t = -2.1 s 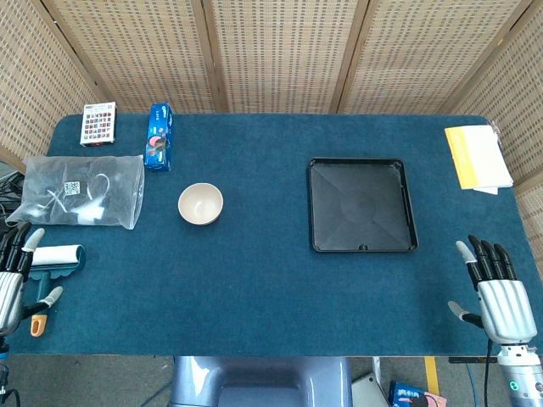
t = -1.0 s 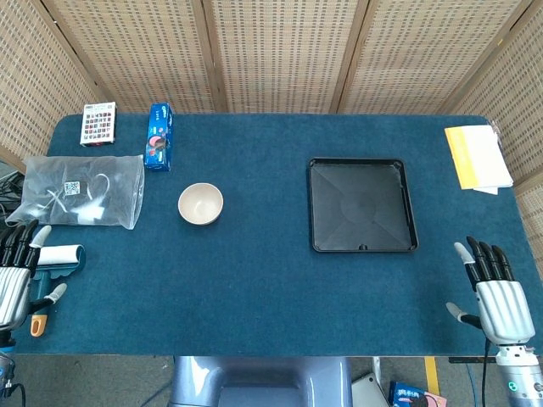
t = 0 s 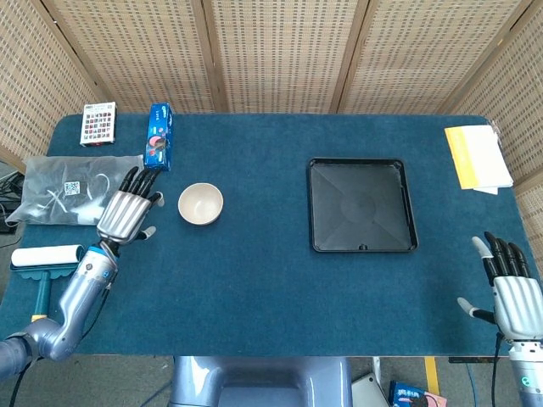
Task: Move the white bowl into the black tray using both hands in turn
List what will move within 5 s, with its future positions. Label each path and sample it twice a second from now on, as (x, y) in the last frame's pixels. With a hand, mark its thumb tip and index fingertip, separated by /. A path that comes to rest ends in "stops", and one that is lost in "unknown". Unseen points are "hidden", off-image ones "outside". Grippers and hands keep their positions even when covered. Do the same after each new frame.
white bowl: (200, 203) (200, 203) (200, 203) (201, 203) (202, 201) (222, 199) (255, 199) (271, 206) (275, 210) stops
left hand: (154, 229)/(162, 202) (177, 226)/(184, 205) (184, 228)/(192, 208) (190, 227)/(198, 209) (190, 224)/(198, 208) (207, 223)/(216, 206) (237, 224)/(249, 205) (254, 228)/(268, 207) (252, 229)/(269, 201) (204, 229)/(223, 181) (112, 249)/(104, 189)
right hand: (459, 298)/(474, 237) (466, 296)/(486, 235) (468, 295)/(490, 234) (471, 294)/(493, 233) (471, 294)/(495, 233) (472, 294)/(497, 233) (476, 294)/(502, 233) (478, 294)/(505, 233) (477, 295)/(503, 234) (471, 297)/(493, 236) (461, 297)/(480, 237)

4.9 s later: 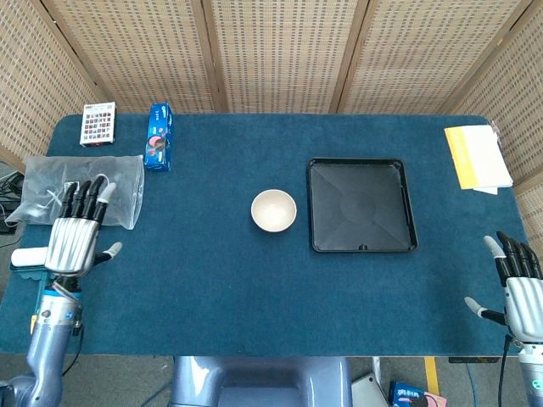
white bowl: (274, 210) (274, 210) (274, 210) (274, 210) (274, 210) (274, 210) (274, 210) (274, 210) (276, 210) (281, 208) (284, 203)
left hand: (120, 244)/(115, 184) (80, 267)/(64, 207) (73, 272)/(54, 211) (72, 268)/(51, 207) (70, 267)/(48, 205) (69, 266)/(47, 205) (69, 265)/(46, 204) (69, 265)/(46, 203) (70, 265)/(47, 203) stops
right hand: (466, 298)/(486, 237) (444, 291)/(453, 234) (368, 273)/(361, 230) (307, 253)/(297, 219) (291, 244)/(282, 214) (287, 242)/(279, 214) (285, 242)/(278, 216) (281, 238)/(275, 216) (280, 234)/(275, 217) (284, 231)/(279, 215) (288, 227)/(283, 210)

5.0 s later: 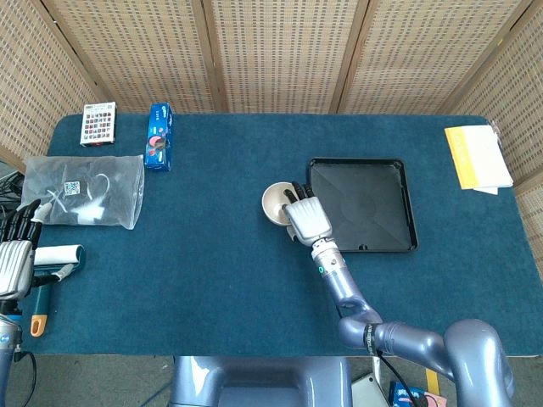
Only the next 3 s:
white bowl: (284, 203) (312, 193) (350, 192) (369, 196) (367, 203) stops
left hand: (73, 265)/(51, 203) (75, 266)/(53, 205) (76, 268)/(58, 207) (79, 269)/(61, 208) stops
right hand: (288, 227)/(283, 210) (316, 217)/(313, 199) (350, 215)/(350, 197) (363, 220)/(365, 200) (365, 227)/(364, 204) (367, 232)/(363, 182) (396, 255)/(400, 198)

